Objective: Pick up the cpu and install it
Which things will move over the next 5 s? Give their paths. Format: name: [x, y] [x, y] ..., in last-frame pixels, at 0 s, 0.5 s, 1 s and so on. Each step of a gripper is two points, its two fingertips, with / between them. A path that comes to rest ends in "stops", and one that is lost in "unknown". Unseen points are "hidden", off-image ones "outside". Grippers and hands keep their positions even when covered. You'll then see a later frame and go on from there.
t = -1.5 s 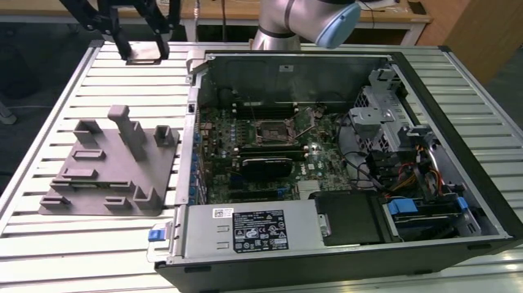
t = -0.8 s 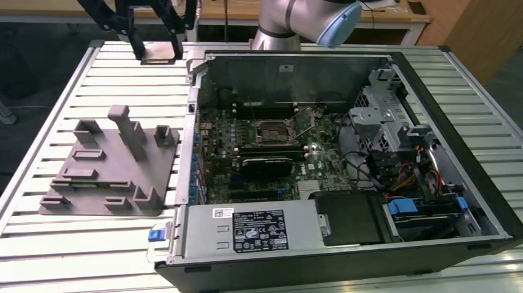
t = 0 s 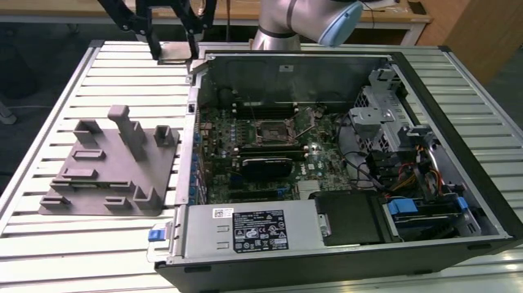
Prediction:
silver square cpu: [175, 53] [187, 55] [198, 57] [210, 59] [220, 63] [229, 68] [238, 73] [247, 78] [255, 82] [260, 87] [265, 91]
gripper: [197, 65]/[166, 65] [207, 65]/[175, 65] [217, 66]/[186, 66] [229, 70]/[199, 70] [239, 75]/[209, 75] [247, 80]/[218, 80] [255, 85]/[226, 85] [262, 89]/[234, 89] [269, 93]/[242, 93] [275, 98]/[249, 97] [279, 102]/[253, 101]

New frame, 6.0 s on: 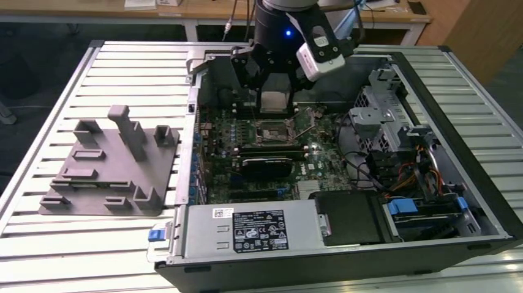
silver square cpu: [274, 101] [274, 104] [276, 106] [278, 108] [280, 110] [280, 112] stops
gripper: [286, 111]/[261, 110] [286, 113]/[261, 112] [286, 115]/[262, 114] [289, 117]/[266, 116] [290, 118]/[267, 117] [290, 120]/[267, 120] stops

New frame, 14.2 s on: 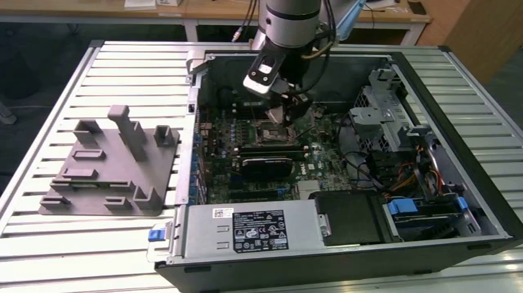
silver square cpu: [278, 114] [278, 114] [278, 115] [278, 116] [277, 119] [277, 121] [276, 123] [276, 125] stops
gripper: [285, 129]/[275, 114] [285, 129]/[276, 114] [284, 130]/[277, 115] [283, 131]/[278, 116] [281, 133]/[278, 118] [280, 135]/[276, 120] [278, 136]/[275, 121] [278, 139]/[274, 124] stops

